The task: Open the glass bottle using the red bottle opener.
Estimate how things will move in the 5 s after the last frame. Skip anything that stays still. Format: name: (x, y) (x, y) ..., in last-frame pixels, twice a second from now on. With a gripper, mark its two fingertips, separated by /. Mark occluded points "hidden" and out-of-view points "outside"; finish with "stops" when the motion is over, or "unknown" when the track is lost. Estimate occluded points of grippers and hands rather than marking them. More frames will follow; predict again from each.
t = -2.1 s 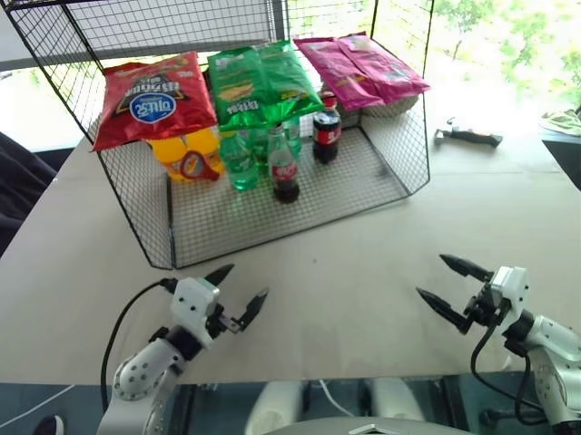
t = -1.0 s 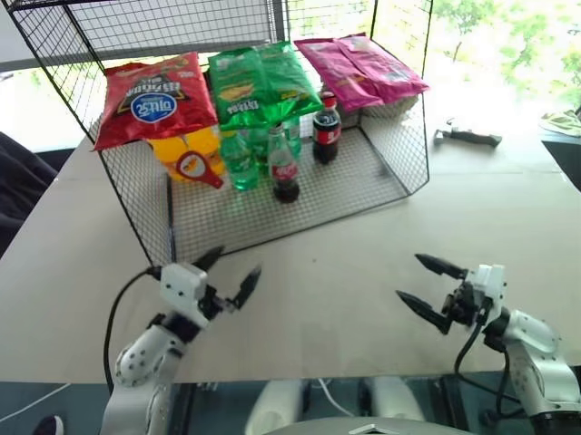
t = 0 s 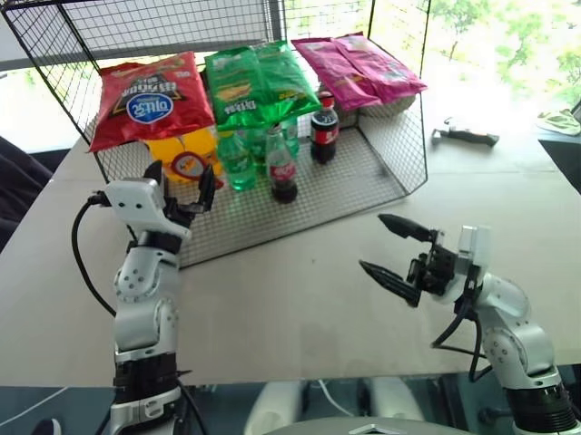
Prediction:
red bottle opener: (193, 168) (195, 169) (196, 161) (204, 163) (255, 190) (308, 220) (323, 237) (325, 240) (327, 243) (334, 238) (351, 218)
left gripper: (160, 160)/(211, 164) (171, 160)/(199, 161) (180, 164)/(188, 165) (186, 169)/(193, 168) (236, 192)/(242, 193) (290, 217)/(293, 221) (304, 227)/(308, 231) (307, 231)/(310, 235) (308, 233)/(311, 237) (299, 222)/(309, 233) (280, 200)/(301, 219)
right gripper: (378, 215)/(359, 260) (379, 215)/(359, 259) (380, 213)/(360, 256) (380, 211)/(360, 255) (370, 218)/(350, 255) (354, 230)/(336, 263) (320, 251)/(313, 289) (323, 260)/(317, 298) (325, 270)/(322, 285) (333, 265)/(331, 271) (347, 243)/(344, 248)

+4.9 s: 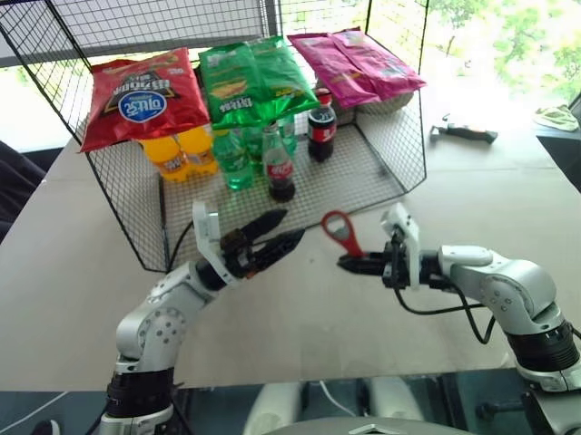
red bottle opener: (341, 232) (390, 162) (395, 153) (398, 150) (403, 146) (408, 142) (407, 142) (407, 141) (399, 145) (359, 188) (340, 201)
glass cola bottle: (278, 166) (280, 166) (277, 165) (277, 165) (298, 199) (320, 234) stops
red bottle cap: (270, 123) (271, 123) (268, 123) (269, 123) (294, 160) (320, 198) stops
left gripper: (288, 209)/(305, 229) (247, 162)/(286, 179) (263, 161)/(300, 172) (266, 160)/(299, 168) (290, 185)/(324, 206) (314, 209)/(350, 244) (324, 187)/(351, 225) (322, 196)/(351, 234) (318, 206)/(347, 226) stops
right gripper: (340, 258)/(337, 264) (379, 182)/(372, 187) (382, 172)/(376, 176) (385, 169)/(379, 172) (389, 164)/(383, 168) (393, 160)/(387, 164) (393, 160)/(387, 164) (393, 160)/(387, 163) (389, 163)/(381, 168) (362, 186)/(359, 198) (348, 187)/(345, 199)

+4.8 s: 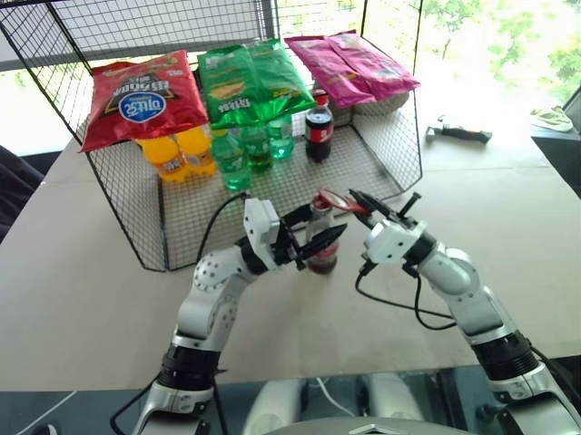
red bottle opener: (341, 201) (337, 202) (338, 202) (340, 200) (345, 193) (353, 184) (358, 180) (361, 177) (367, 198) (376, 235) (382, 252)
glass cola bottle: (321, 236) (321, 236) (322, 235) (324, 235) (325, 234) (326, 234) (325, 234) (325, 234) (326, 235) (329, 235) (333, 236)
red bottle cap: (321, 201) (322, 201) (323, 200) (325, 198) hidden hidden hidden hidden hidden (275, 212) (280, 211)
left gripper: (318, 206)/(347, 224) (318, 205)/(347, 223) (319, 204)/(348, 222) (321, 204)/(349, 221) (322, 203)/(350, 221) (323, 202)/(351, 221) (322, 202)/(350, 220) (324, 197)/(352, 225) (310, 212)/(338, 245) (284, 240)/(310, 271) (255, 261)/(284, 285)
right gripper: (349, 189)/(347, 204) (346, 183)/(342, 192) (347, 179)/(343, 187) (349, 178)/(346, 186) (355, 170)/(352, 178) (364, 158)/(360, 166) (367, 162)/(364, 172) (368, 174)/(360, 182) (373, 203)/(358, 211) (381, 242)/(360, 254) (398, 261)/(374, 275)

